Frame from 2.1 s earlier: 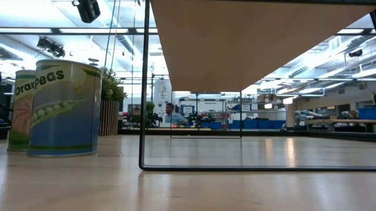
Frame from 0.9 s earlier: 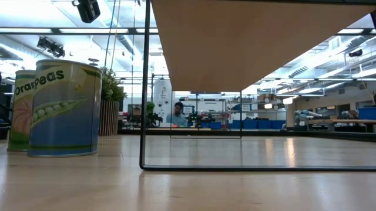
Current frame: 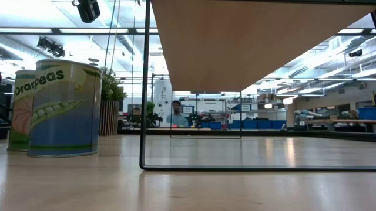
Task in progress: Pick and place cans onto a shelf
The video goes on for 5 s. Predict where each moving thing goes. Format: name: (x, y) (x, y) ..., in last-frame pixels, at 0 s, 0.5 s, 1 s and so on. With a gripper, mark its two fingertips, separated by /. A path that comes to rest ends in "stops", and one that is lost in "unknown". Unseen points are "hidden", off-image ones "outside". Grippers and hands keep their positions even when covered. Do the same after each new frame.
green oranges can: (38, 111) (38, 111) (38, 111) (38, 111) (38, 111) (38, 111) (38, 111) (39, 111) (43, 111) (59, 94) (91, 51)
robot's left gripper: outside outside outside outside outside (42, 15)/outside (65, 68)/(11, 48) (68, 90)/(19, 78) (69, 104)/(29, 97) (73, 101)/(50, 96) (90, 53)/(81, 34)
robot's right gripper: (244, 24)/(240, 46) (229, 2)/(229, 26) outside/(224, 20) outside/(209, 5) outside outside outside outside outside outside outside

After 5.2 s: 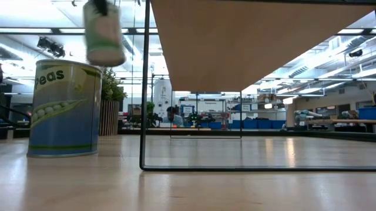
green oranges can: (104, 33) (161, 30) hidden hidden hidden hidden hidden hidden hidden hidden hidden
robot's left gripper: (108, 37)/(107, 16) (158, 30)/(165, 12) (186, 45)/(197, 31) (194, 54)/(205, 45) (198, 52)/(209, 43) (195, 37)/(205, 25) (187, 11)/(195, 3) (188, 7)/(192, 0) (184, 2)/outside (155, 2)/outside (134, 9)/(135, 4)
robot's right gripper: outside outside outside outside/(256, 3) outside/(253, 2) outside/(252, 6) outside/(251, 7) outside/(251, 6) outside/(251, 7) outside/(248, 5) outside/(228, 15)

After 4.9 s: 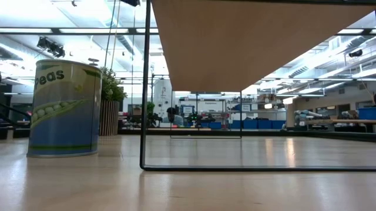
robot's left gripper: (136, 6)/(137, 1) (131, 11)/(133, 5) (133, 6)/outside stops
robot's right gripper: outside/(235, 11) (195, 14)/(201, 26) (190, 40)/(196, 46) (202, 50)/(207, 53) (211, 53)/(216, 56) (211, 47)/(217, 50) (221, 52)/(223, 55) (225, 56)/(225, 57) (225, 55)/(223, 57) (214, 47)/(212, 49) (231, 30)/(226, 34)

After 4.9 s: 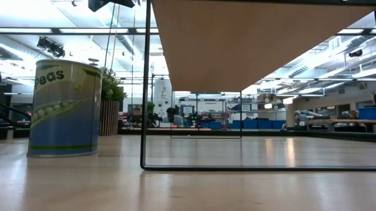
blue peas can: (65, 109) (65, 109) (65, 109) (65, 109) (65, 109) (65, 109) (65, 109) (69, 109) (80, 110) (92, 111) (93, 111)
robot's left gripper: (133, 5)/outside (133, 5)/outside (133, 5)/outside (130, 0)/outside (78, 33)/(64, 4) (58, 49)/(78, 18) (15, 35)/outside (1, 62)/(30, 39) (36, 85)/(71, 71) (61, 97)/(93, 85) (24, 98)/(28, 92)
robot's right gripper: (226, 32)/(222, 36) (242, 45)/(236, 45) (243, 50)/(239, 48) (244, 51)/(240, 47) (254, 29)/(253, 29) (259, 19)/(258, 21) (257, 8)/(256, 10) (256, 3)/(255, 7) (251, 0)/(252, 5) stops

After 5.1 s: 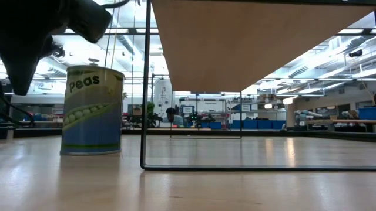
blue peas can: (93, 111) (93, 111) (97, 111) (102, 111) (103, 111) (103, 111) (103, 111) (103, 111) (103, 111) (103, 111) (100, 110)
robot's left gripper: (24, 98)/(27, 92) (29, 89)/(38, 83) (49, 87)/(64, 80) (49, 83)/(75, 73) (41, 75)/(71, 62) (49, 70)/(71, 53) (51, 41)/outside (67, 55)/(97, 14) (75, 85)/(106, 64) (88, 109)/(124, 103) (90, 112)/(122, 108)
robot's right gripper: (251, 0)/(251, 5) outside outside outside outside outside outside outside stops

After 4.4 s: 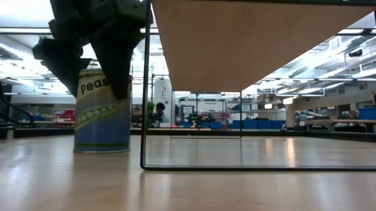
blue peas can: (103, 111) (100, 110) (100, 99) (117, 52) (147, 41) hidden hidden hidden hidden hidden hidden
robot's left gripper: (88, 107)/(123, 100) (90, 112)/(123, 108) (85, 100)/(107, 98) (118, 54)/(115, 44) (155, 44)/(151, 33) (183, 51)/(178, 44) (191, 58)/(185, 56) (195, 56)/(190, 56) (193, 57)/(188, 56) (186, 60)/(184, 56) (187, 60)/(189, 55)

